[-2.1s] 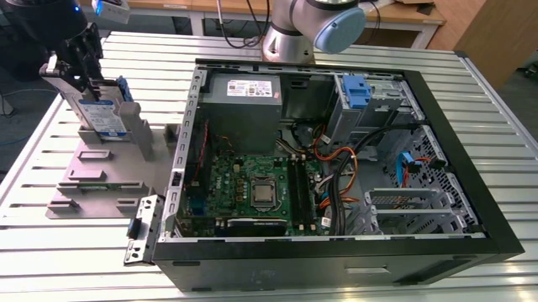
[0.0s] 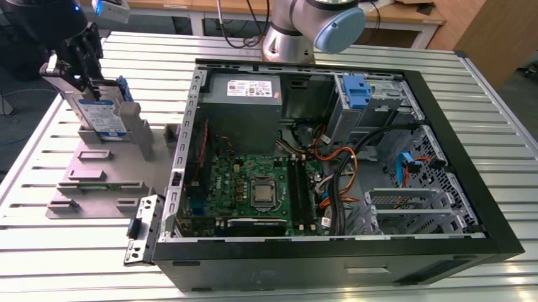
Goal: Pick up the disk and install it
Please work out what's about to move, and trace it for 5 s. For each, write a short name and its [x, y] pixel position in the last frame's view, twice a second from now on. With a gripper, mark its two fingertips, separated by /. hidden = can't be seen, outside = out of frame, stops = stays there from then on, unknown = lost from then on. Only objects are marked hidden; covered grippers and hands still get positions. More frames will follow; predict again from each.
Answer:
hard disk in blue caddy: [101, 109] [101, 109] [101, 109] [101, 108] [101, 108] [101, 108] [101, 108] [101, 108] [99, 105] [97, 101] [95, 96]
black two-finger gripper: [93, 100]/[100, 89] [93, 100]/[100, 89] [93, 99]/[100, 89] [93, 99]/[99, 89] [93, 99]/[99, 89] [93, 99]/[99, 89] [93, 99]/[99, 89] [93, 99]/[99, 89] [91, 95]/[97, 85] [88, 90]/[94, 80] [85, 85]/[91, 75]

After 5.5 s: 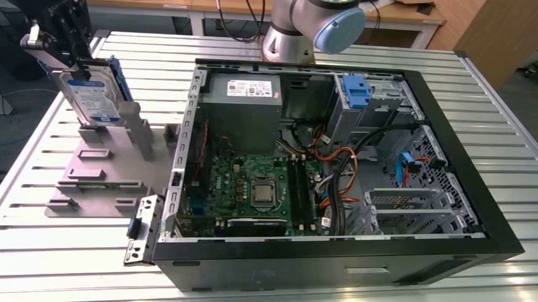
hard disk in blue caddy: [92, 92] [92, 92] [92, 92] [92, 91] [89, 86] [87, 83] [86, 80] [84, 77] [83, 76] stops
black two-finger gripper: [82, 80]/[87, 70] [82, 80]/[87, 70] [82, 80]/[87, 70] [80, 78]/[86, 68] [77, 73]/[83, 63] [75, 68]/[80, 58] [73, 65]/[79, 55] [71, 62]/[77, 52] [69, 60]/[75, 50] stops

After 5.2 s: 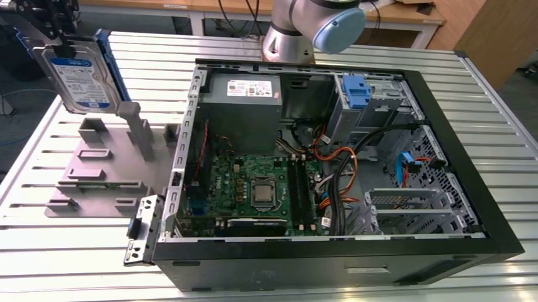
hard disk in blue caddy: [80, 73] [78, 69] [75, 65] [73, 60] [69, 53] [63, 42] [60, 35] [54, 25] [51, 18] [48, 13] [51, 13]
black two-finger gripper: [66, 57]/[71, 47] [63, 52]/[69, 42] [60, 47]/[66, 37] [56, 42]/[63, 32] [51, 33]/[58, 23] [43, 19]/[50, 9] [38, 10]/[45, 1] [34, 3]/[41, 0] outside outside outside

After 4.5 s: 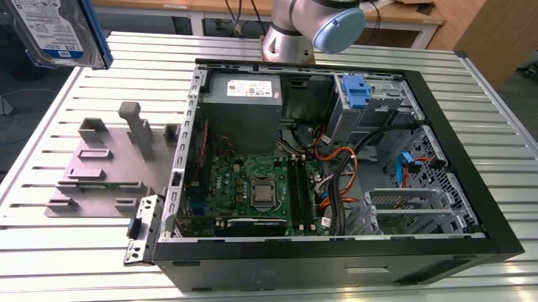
hard disk in blue caddy: [48, 13] [51, 13] [53, 13] [55, 13] [55, 13] [56, 13] [59, 13] [66, 14] [74, 14] [81, 14] [89, 15]

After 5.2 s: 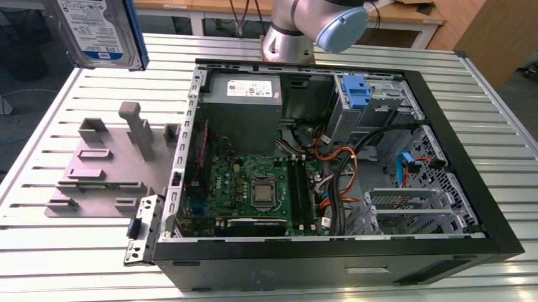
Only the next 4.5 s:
hard disk in blue caddy: [92, 15] [101, 15] [110, 15] [117, 16] [123, 16] [130, 16] [137, 17] [143, 17] [151, 17] [159, 17]

